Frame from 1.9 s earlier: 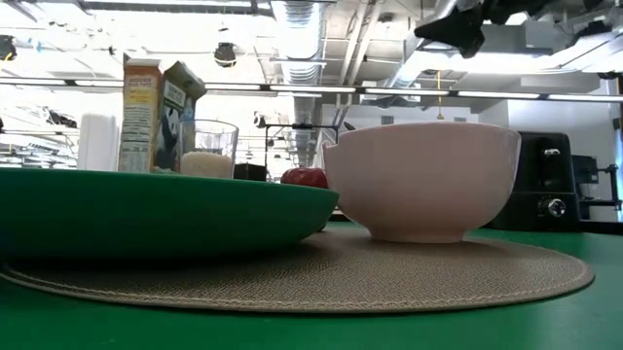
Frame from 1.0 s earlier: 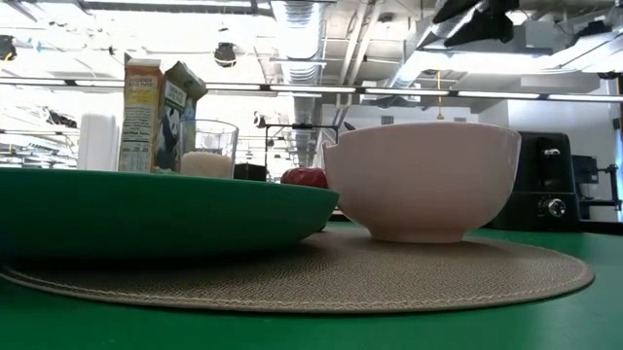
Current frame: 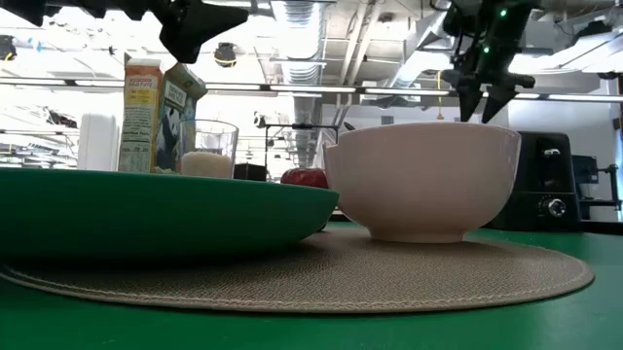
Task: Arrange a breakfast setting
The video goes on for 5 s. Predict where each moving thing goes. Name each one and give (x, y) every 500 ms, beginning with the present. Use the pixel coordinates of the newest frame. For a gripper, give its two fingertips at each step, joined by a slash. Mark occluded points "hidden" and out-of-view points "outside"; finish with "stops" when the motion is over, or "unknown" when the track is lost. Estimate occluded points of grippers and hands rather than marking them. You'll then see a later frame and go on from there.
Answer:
bagel half: hidden hidden hidden hidden hidden hidden hidden hidden hidden (475, 101) (468, 85)
robot's right gripper: (463, 124)/(484, 123) (470, 143)/(486, 141) (474, 144)/(486, 142) (473, 152)/(486, 150) (477, 152)/(482, 151) (478, 151)/(482, 151) (479, 150)/(482, 149) (476, 141)/(478, 140) (476, 121)/(479, 120) (471, 96)/(474, 96) (471, 66)/(473, 68)

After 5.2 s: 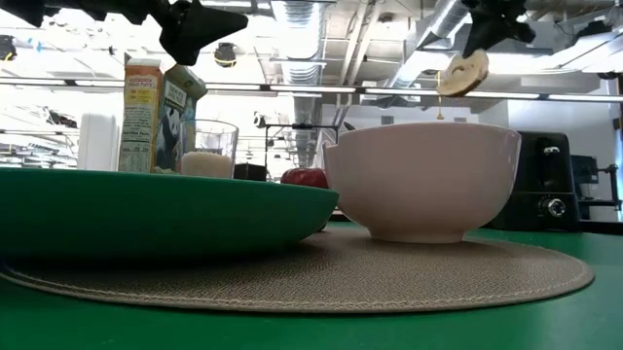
bagel half: (463, 74) (431, 42) (361, 50) (282, 64) (188, 96) (130, 143) (127, 180) (128, 188) hidden hidden hidden
robot's left gripper: (245, 20)/outside (242, 27)/outside (237, 27)/outside (202, 2)/outside outside outside outside outside outside stops
robot's right gripper: (464, 57)/(466, 59) (433, 26)/(434, 30) (373, 24)/(374, 29) (297, 39)/(299, 45) (219, 69)/(222, 76) (157, 110)/(161, 117) (158, 164)/(163, 170) (162, 168)/(171, 180) (155, 161)/(176, 186) (154, 121)/(178, 158) (200, 60)/(216, 97)

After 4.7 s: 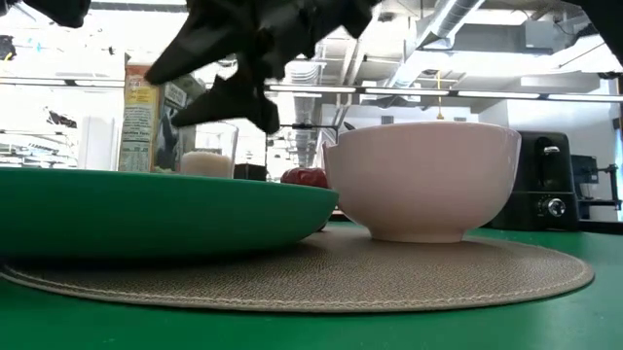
robot's left gripper: outside outside outside outside outside outside (161, 13)/outside (167, 20)/outside stops
robot's right gripper: (161, 80)/(182, 122) (229, 68)/(241, 94) (255, 75)/(264, 93) (273, 89)/(280, 103) (291, 86)/(297, 98) (365, 64)/(367, 80) (387, 45)/(393, 60) (351, 102)/(359, 103) (352, 116)/(361, 110) (353, 139)/(362, 130) (353, 127)/(363, 119)

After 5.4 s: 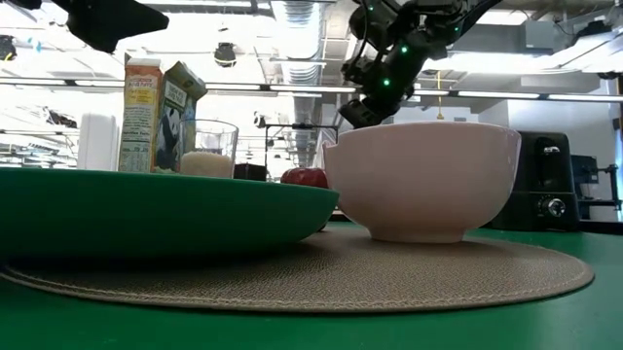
robot's left gripper: (167, 21)/outside (167, 21)/outside (167, 21)/outside (167, 21)/outside (145, 10)/outside (147, 28)/outside stops
robot's right gripper: (354, 133)/(364, 127) (343, 133)/(352, 128) (335, 124)/(343, 119) (336, 107)/(345, 102) (342, 89)/(352, 86) (340, 100)/(361, 99) (346, 108)/(367, 109) (344, 127)/(365, 127) (338, 156)/(357, 153) (344, 133)/(354, 132) (350, 135)/(352, 134)

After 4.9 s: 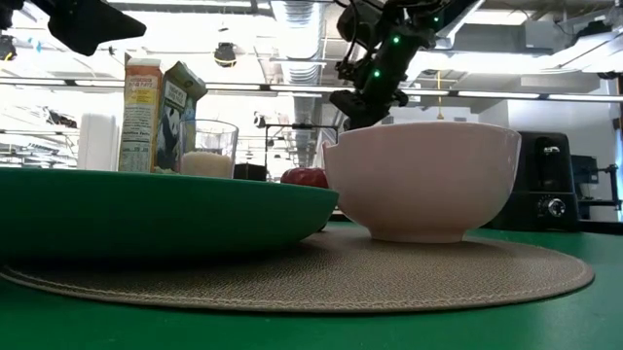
spoon with green checkered handle: (368, 160) (365, 157) (357, 135) (364, 99) (404, 50) (464, 38) (523, 74) (545, 138) (563, 193) (570, 217) (569, 221)
robot's right gripper: (351, 135)/(353, 135) (349, 132)/(351, 132) (339, 107)/(341, 107) (341, 72)/(342, 72) (376, 5)/(378, 6) outside/(441, 0) (479, 52)/(481, 53) (491, 115)/(493, 117) (498, 169)/(500, 170) (504, 201)/(506, 203) (503, 211)/(505, 213)

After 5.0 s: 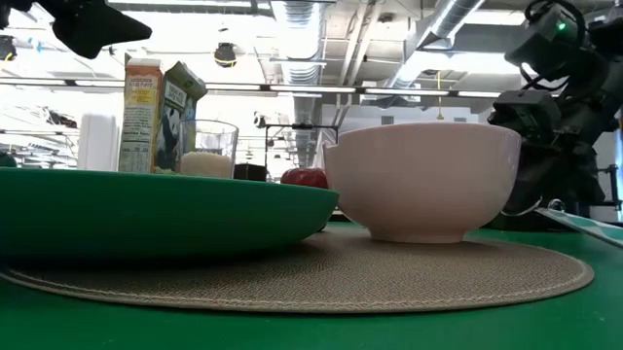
spoon with green checkered handle: (569, 221) (561, 232) (557, 234) stops
robot's left gripper: (150, 31)/outside (150, 31)/outside (150, 31)/outside (150, 31)/outside (150, 31)/outside (148, 30)/outside (148, 30)/outside (148, 31)/outside (175, 18)/outside (233, 53)/(225, 30) (231, 58)/(231, 57)
robot's right gripper: (503, 211)/(505, 213) (497, 238)/(499, 240) (485, 241)/(488, 244) (489, 243)/(492, 247) (483, 237)/(495, 248) (491, 231)/(502, 239) (489, 215)/(499, 222) (505, 178)/(515, 185) (445, 62)/(447, 79) (403, 39)/(402, 51) (408, 68)/(408, 68)

